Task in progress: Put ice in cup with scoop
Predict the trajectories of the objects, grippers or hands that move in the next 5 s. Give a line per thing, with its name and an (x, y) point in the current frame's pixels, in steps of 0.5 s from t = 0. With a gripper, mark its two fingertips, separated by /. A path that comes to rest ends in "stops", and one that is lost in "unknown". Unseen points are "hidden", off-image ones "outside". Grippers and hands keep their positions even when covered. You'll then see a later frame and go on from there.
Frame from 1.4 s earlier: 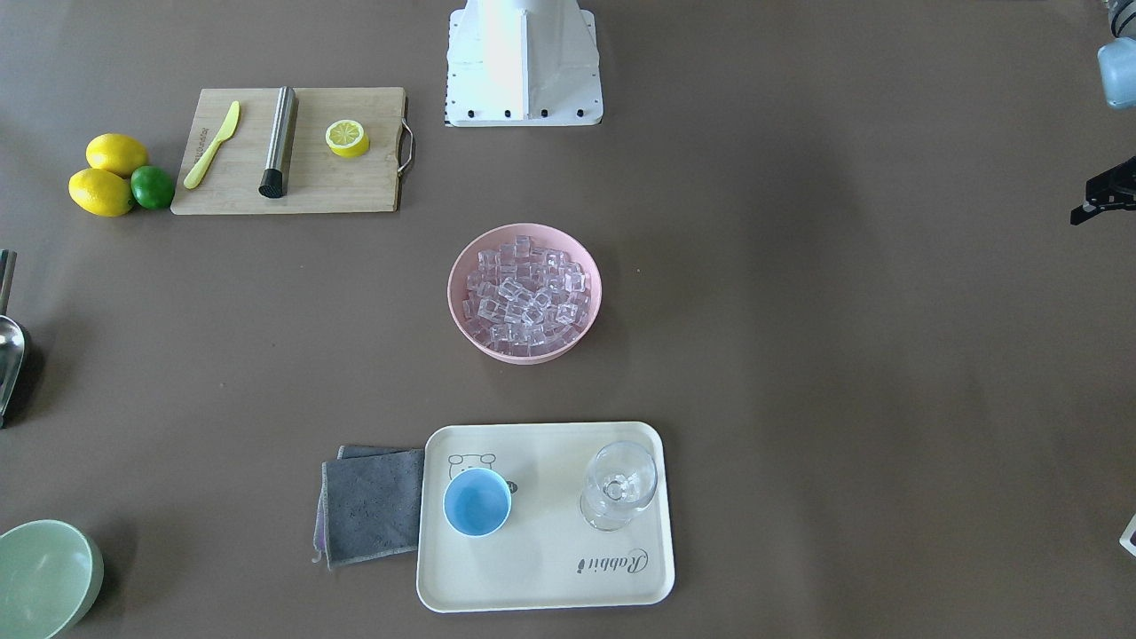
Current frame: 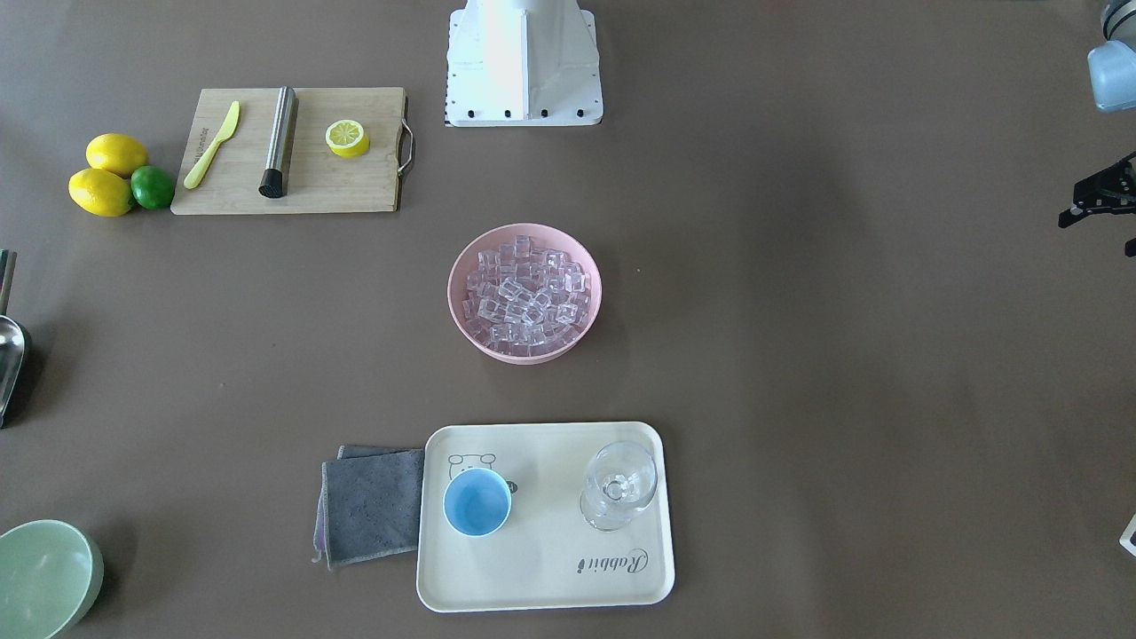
metal scoop: (5, 346) (5, 346) (5, 346) (5, 346) (5, 346) (5, 346) (5, 346) (5, 346) (10, 343) (16, 339) (37, 330)
robot's left gripper: (1110, 253)/(1050, 225) (1109, 251)/(1047, 219) (1053, 267)/(991, 221) (873, 273)/(837, 216) (782, 271)/(760, 215) (718, 283)/(703, 228) (666, 282)/(657, 230) (639, 295)/(634, 244) (626, 315)/(626, 262) (621, 326)/(620, 271) (620, 326)/(619, 271)
robot's right gripper: outside outside outside outside outside (13, 285)/outside (33, 289)/outside (41, 288)/outside (27, 283)/(9, 284) (27, 279)/(12, 280) (36, 261)/(19, 265)

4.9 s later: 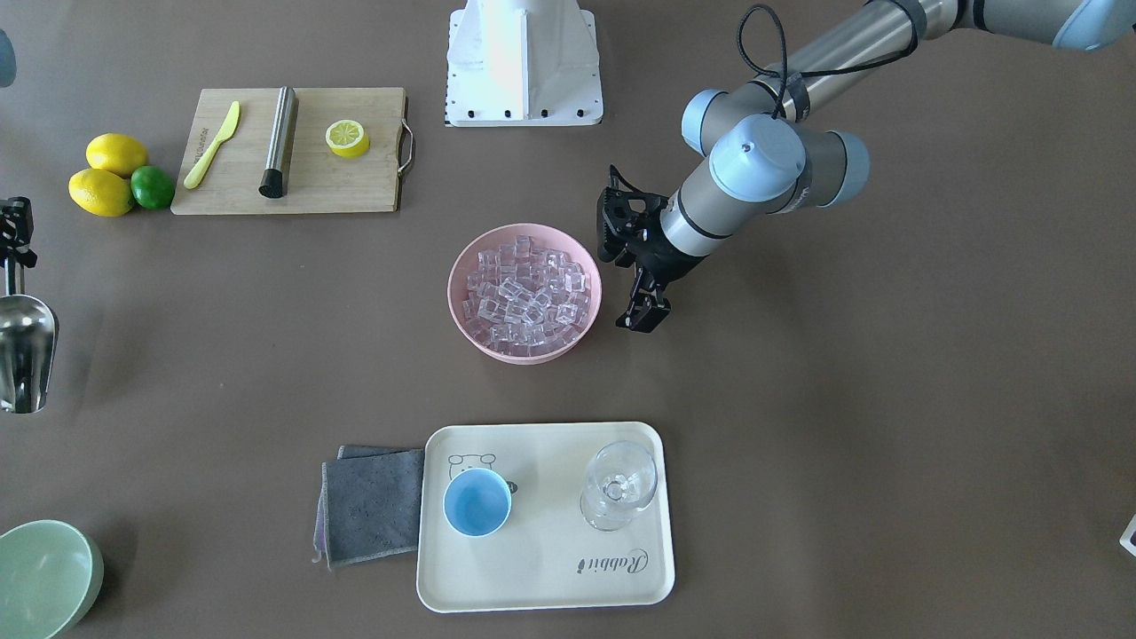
metal scoop: (21, 335) (81, 314) (140, 293) (201, 272) (271, 259) (341, 246) (401, 236) (424, 236) (438, 250) (452, 265) (465, 280)
robot's right gripper: (35, 265)/(19, 268) (34, 265)/(16, 271) (50, 262)/(32, 272) (141, 215)/(127, 229) (226, 186)/(216, 200) (286, 185)/(278, 199) (319, 188)/(313, 203) (354, 199)/(349, 214) (355, 206)/(351, 222) (374, 209)/(371, 224) (399, 222)/(396, 236)

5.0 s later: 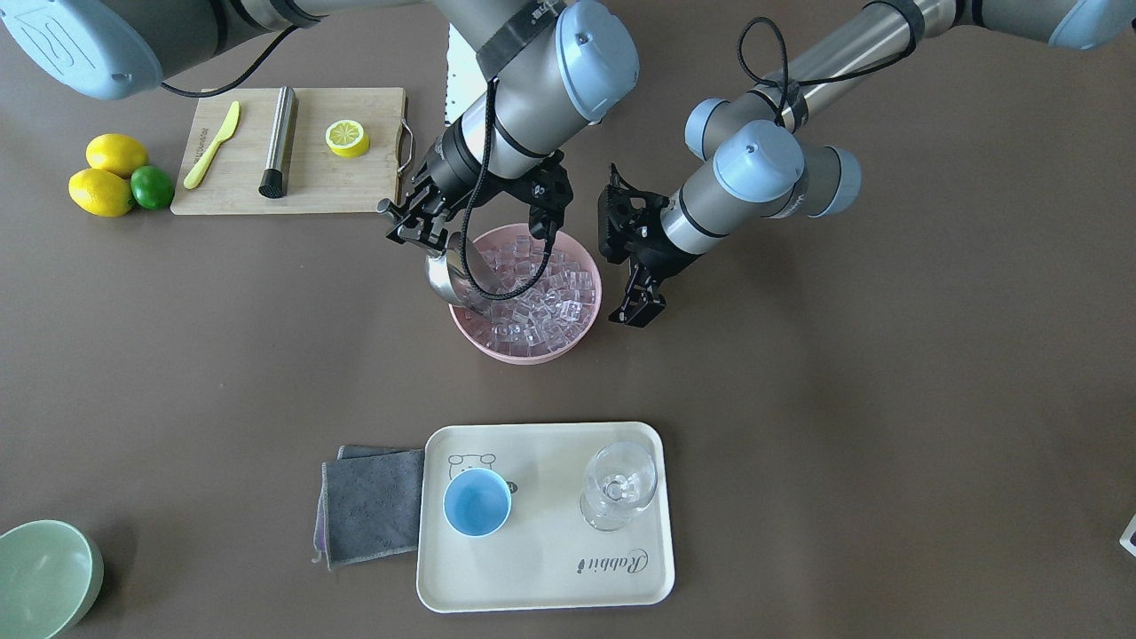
metal scoop: (465, 280) (473, 279) (481, 278) (488, 276) (485, 272) (489, 273) (482, 277) (475, 277) (475, 269) (474, 261) (451, 287)
clear ice cube: (580, 284) (590, 284) (600, 284) (611, 285) (633, 293) stops
clear ice cube: (570, 311) (577, 308) (584, 306) (591, 303) (588, 295) (606, 308) (597, 336) (586, 355) stops
clear ice cube: (556, 295) (565, 291) (574, 287) (583, 283) (587, 275) (592, 276) (593, 286) (606, 299) (637, 315) (669, 330) (683, 337)
small cluster of ice cubes: (504, 304) (511, 301) (518, 299) (524, 295) (528, 286) (536, 281) (531, 285) (525, 286) (525, 279) (525, 271) (501, 305)
robot's left gripper: (613, 322)/(611, 268) (615, 322)/(614, 268) (626, 321)/(624, 268) (635, 321)/(632, 268) (645, 321)/(642, 269) (647, 322)/(643, 270) (647, 322)/(644, 270) (649, 322)/(646, 269) (656, 320)/(652, 268) stops
robot's right gripper: (399, 222)/(396, 236) (424, 223)/(422, 237) (417, 230)/(415, 243) (417, 245)/(415, 258) (411, 249)/(409, 262) (419, 254)/(416, 267) (412, 258)/(408, 271) (406, 256)/(402, 270) (406, 245)/(402, 259) (393, 239)/(389, 253) (367, 255)/(361, 270)

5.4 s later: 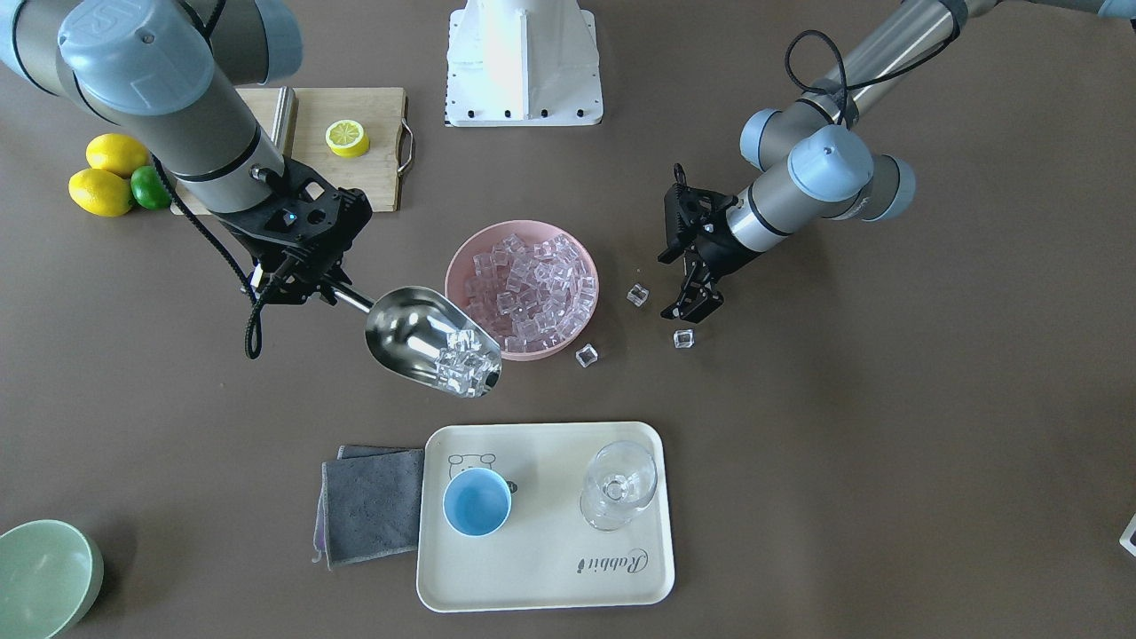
metal scoop: (415, 332) (409, 366) (403, 399) (398, 430) (404, 438) (410, 445) (414, 447) (414, 442) (273, 398) (117, 350) (2, 314)
small cluster of ice cubes: (463, 360) (455, 396) (446, 431) (440, 465) (454, 479) (468, 493) (477, 501) stops
robot's left gripper: (664, 318)/(661, 267) (665, 318)/(661, 267) (666, 318)/(662, 267) (671, 317)/(667, 266) (680, 314)/(676, 264) (680, 311)/(676, 261) (681, 310)/(678, 260) (683, 308)/(680, 258) (686, 308)/(683, 257) (726, 307)/(721, 251) (790, 271)/(772, 210)
robot's right gripper: (347, 284)/(336, 298) (336, 354)/(323, 368) (338, 362)/(325, 376) (332, 356)/(319, 370) (341, 372)/(327, 386) (347, 370)/(333, 384) (337, 364)/(323, 378) (316, 337)/(302, 351) (167, 259)/(149, 269) (35, 218)/(16, 222) (5, 241)/outside

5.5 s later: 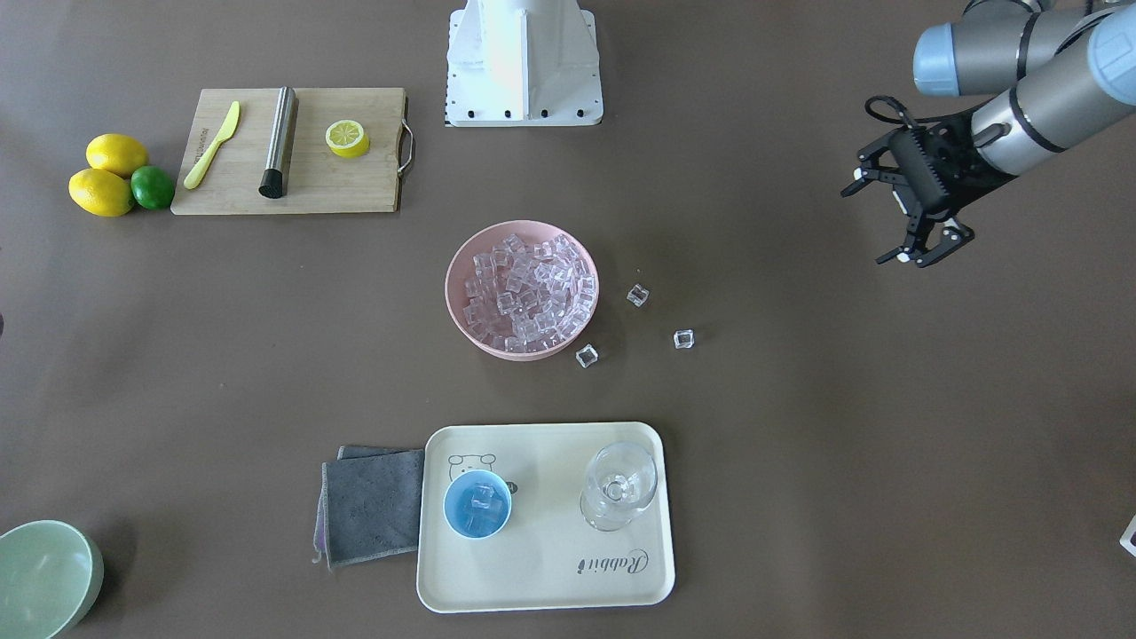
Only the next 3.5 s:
robot's left gripper: (951, 246)/(910, 188) (1109, 249)/(1051, 204) outside/(1131, 220) outside outside stops
robot's right gripper: outside outside (3, 268)/outside (15, 250)/outside outside outside outside outside

